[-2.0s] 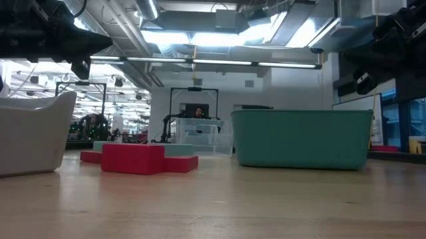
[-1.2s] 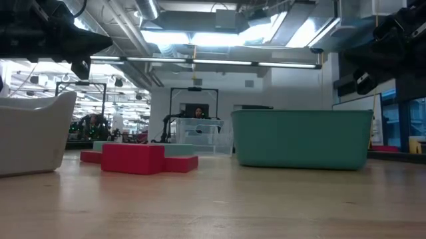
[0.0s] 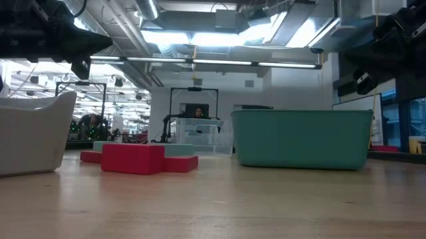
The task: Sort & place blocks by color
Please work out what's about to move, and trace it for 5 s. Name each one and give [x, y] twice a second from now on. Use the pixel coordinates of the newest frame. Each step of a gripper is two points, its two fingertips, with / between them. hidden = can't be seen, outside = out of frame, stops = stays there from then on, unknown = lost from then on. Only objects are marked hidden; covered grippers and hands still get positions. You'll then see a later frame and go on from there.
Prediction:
robot's left gripper: [112, 42]/[112, 42] [112, 42]/[112, 42] [113, 34]/[113, 34] outside outside outside [100, 61]/[82, 54] [113, 107]/[87, 101] [119, 133]/[88, 130] [117, 147]/[87, 147] [120, 152]/[90, 153]

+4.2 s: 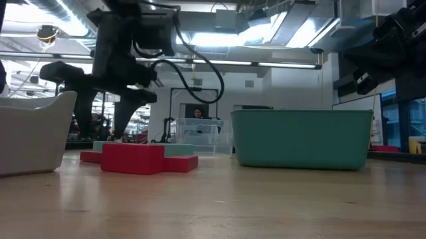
small teal block: [106, 149] [106, 149] [106, 149] [106, 149] [106, 149] [108, 149] [110, 137] hidden hidden hidden hidden
robot's left gripper: [118, 138]/[87, 136] [114, 152]/[83, 152] [120, 152]/[91, 154] [122, 152]/[93, 154] [125, 151]/[97, 154] [120, 152]/[100, 153] [112, 148]/[99, 148] [151, 57]/[148, 55] outside outside outside

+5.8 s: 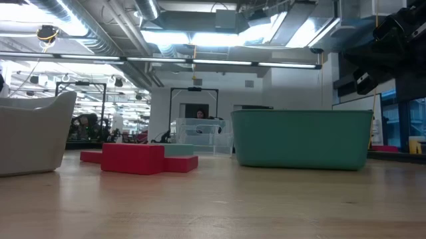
robot's left gripper: outside outside outside outside outside outside outside outside outside outside [204, 41]/[206, 37]
robot's right gripper: [348, 51]/[347, 52] [348, 51]/[347, 52] [348, 51]/[347, 52] [348, 51]/[347, 52] [348, 37]/[346, 38] outside outside outside outside outside outside

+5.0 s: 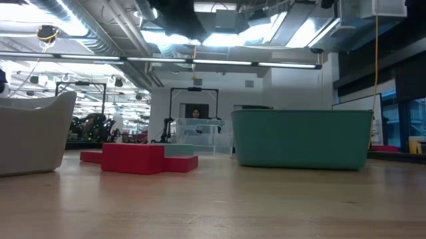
small teal block: [202, 37] [206, 70] [205, 72] [205, 73] [203, 74] [202, 74] [201, 98] [199, 119] [198, 128] [196, 137] [197, 147]
robot's left gripper: [204, 41]/[206, 37] [209, 72]/[211, 70] [207, 74]/[210, 72] [207, 74]/[209, 73] [205, 75]/[208, 74] [204, 76]/[207, 75] [202, 88]/[205, 87] [205, 120]/[209, 120] [200, 128]/[203, 128] [196, 130]/[199, 130] [195, 149]/[199, 149]

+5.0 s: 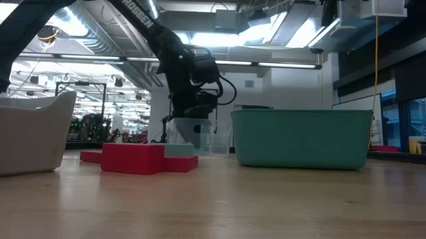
robot's left gripper: [195, 149]/[199, 149] [197, 148]/[201, 148] [198, 139]/[204, 139] [214, 96]/[221, 91] outside outside outside [166, 92]/[172, 85] [148, 145]/[154, 147] [143, 158]/[150, 161] [135, 150]/[136, 152]

